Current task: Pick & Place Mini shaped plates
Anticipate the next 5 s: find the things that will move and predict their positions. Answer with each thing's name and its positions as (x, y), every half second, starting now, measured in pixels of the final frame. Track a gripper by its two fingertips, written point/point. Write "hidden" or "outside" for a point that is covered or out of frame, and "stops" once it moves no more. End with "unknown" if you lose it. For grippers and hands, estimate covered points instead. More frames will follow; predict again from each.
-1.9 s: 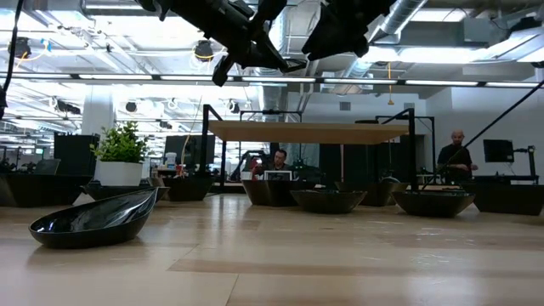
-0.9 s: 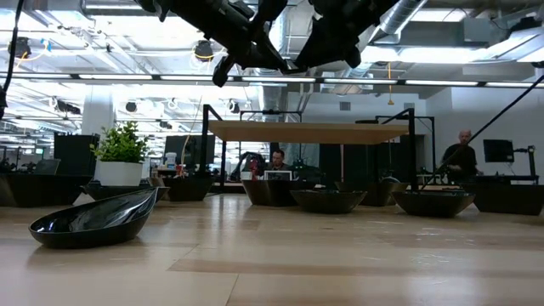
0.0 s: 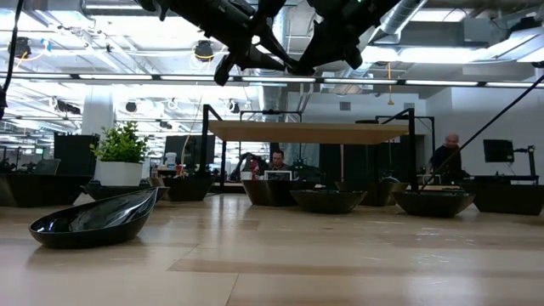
small black dish: (300, 69) (318, 73) (340, 86) (358, 105) (362, 113) (365, 116) (367, 120) (370, 121) stops
robot's left gripper: (285, 68)/(290, 62) (282, 68)/(287, 62) (257, 70)/(262, 65) (237, 79)/(242, 74) (232, 78)/(238, 73) stops
robot's right gripper: (298, 66)/(298, 66) (310, 68)/(310, 68) (347, 85)/(347, 85) (364, 106)/(364, 106) (364, 119)/(364, 119) (366, 119)/(366, 119) (367, 121)/(368, 121) (363, 115)/(370, 117) (365, 110)/(371, 112) (376, 120)/(377, 120) (367, 109)/(367, 109)

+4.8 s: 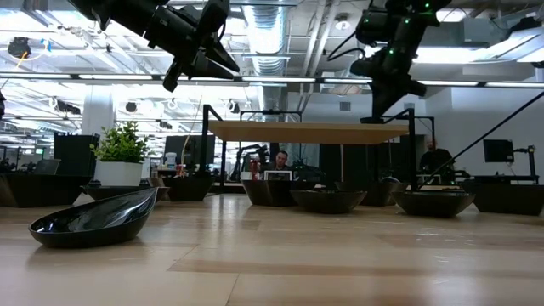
robot's left gripper: (234, 76)/(239, 70) (234, 76)/(239, 70) (235, 75)/(240, 68) (237, 74)/(241, 67) (237, 73)/(242, 67) (243, 61)/(247, 53) (241, 23)/(243, 10) outside outside (115, 13)/(120, 4) (134, 36)/(137, 32)
robot's right gripper: (373, 118)/(374, 119) (367, 113)/(367, 113) (361, 114)/(361, 114) (356, 121)/(356, 121) (359, 91)/(359, 91) (437, 26)/(437, 26) (452, 7)/(452, 7) (444, 26)/(444, 26) (444, 47)/(444, 48) (445, 52)/(445, 52) (446, 54)/(446, 54)

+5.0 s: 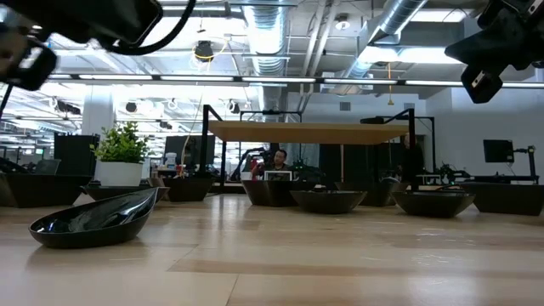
black teardrop-shaped dish: (94, 220) (94, 220) (94, 220) (94, 220) (94, 220) (94, 220) (94, 220) (107, 218) (174, 163) (274, 74) (309, 48)
robot's left gripper: (134, 36)/(137, 32) (129, 62)/(130, 62) (112, 109)/(113, 109) (90, 124)/(109, 116) (85, 151)/(121, 133) (75, 195)/(109, 180) (75, 225)/(108, 212) (101, 218)/(111, 214) (169, 126)/(170, 125) (293, 58)/(294, 58) (299, 55)/(299, 55)
robot's right gripper: (446, 54)/(446, 54) (446, 55)/(446, 55) (446, 55)/(446, 55) (446, 55)/(446, 55) (446, 55)/(446, 55) (446, 55)/(446, 55) (445, 50)/(445, 50) (445, 49)/(445, 50) (445, 49)/(445, 49) outside (366, 3)/(367, 8)

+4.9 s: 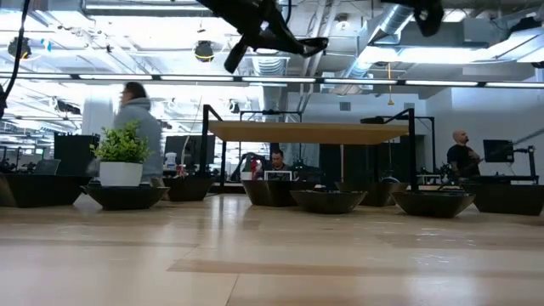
black teardrop-shaped dish: (309, 47) (306, 53) (304, 53) (304, 51) (304, 50) (305, 50) (311, 53) (317, 55) (345, 74) (366, 94) (370, 107)
robot's left gripper: (301, 52)/(301, 52) (297, 57)/(297, 57) (297, 56)/(297, 56) (297, 55)/(297, 55) (297, 54)/(298, 53) (297, 54)/(298, 53) (297, 54)/(299, 51) (296, 55)/(301, 49) (289, 59)/(298, 49) (252, 61)/(260, 53) (228, 52)/(234, 43)
robot's right gripper: outside (329, 15)/(331, 19) (312, 28)/(316, 33) (307, 32)/(312, 36) (307, 44)/(311, 48) (307, 45)/(310, 47) (308, 46)/(309, 46) (314, 52)/(314, 52) (354, 72)/(354, 72) (368, 94)/(368, 94) (370, 110)/(371, 110)

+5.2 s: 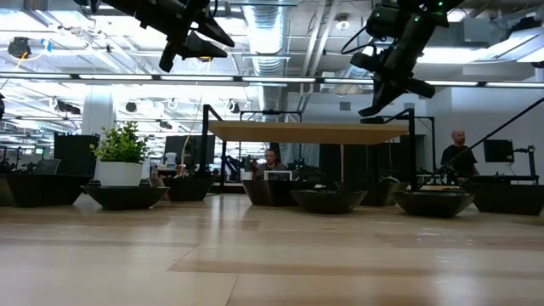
robot's left gripper: (227, 54)/(234, 45) (228, 53)/(234, 44) (228, 53)/(234, 44) (228, 53)/(234, 43) (228, 53)/(234, 43) (228, 52)/(235, 42) (230, 50)/(235, 40) (231, 46)/(237, 36) (232, 36)/(237, 24) (218, 31)/(222, 16) (216, 34)/(220, 19)
robot's right gripper: (372, 112)/(372, 113) (375, 115)/(375, 115) (375, 115)/(375, 116) (371, 114)/(376, 115) (379, 118)/(383, 119) (378, 117)/(381, 118) (387, 80)/(389, 81) (436, 45)/(438, 49) (437, 53)/(438, 57) (449, 62)/(448, 67) (454, 82)/(453, 88)

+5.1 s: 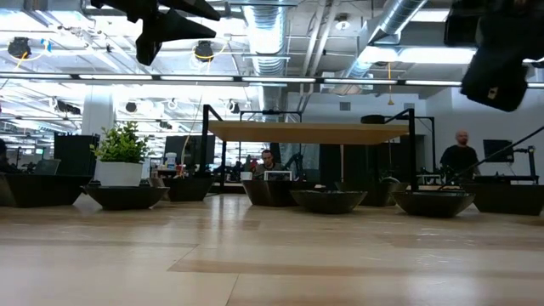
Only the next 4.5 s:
robot's right gripper: (463, 83)/(462, 89) (450, 122)/(450, 129) (452, 138)/(453, 142) (485, 127)/(485, 132) (460, 151)/(459, 155) outside outside (537, 133)/outside outside (533, 169)/outside

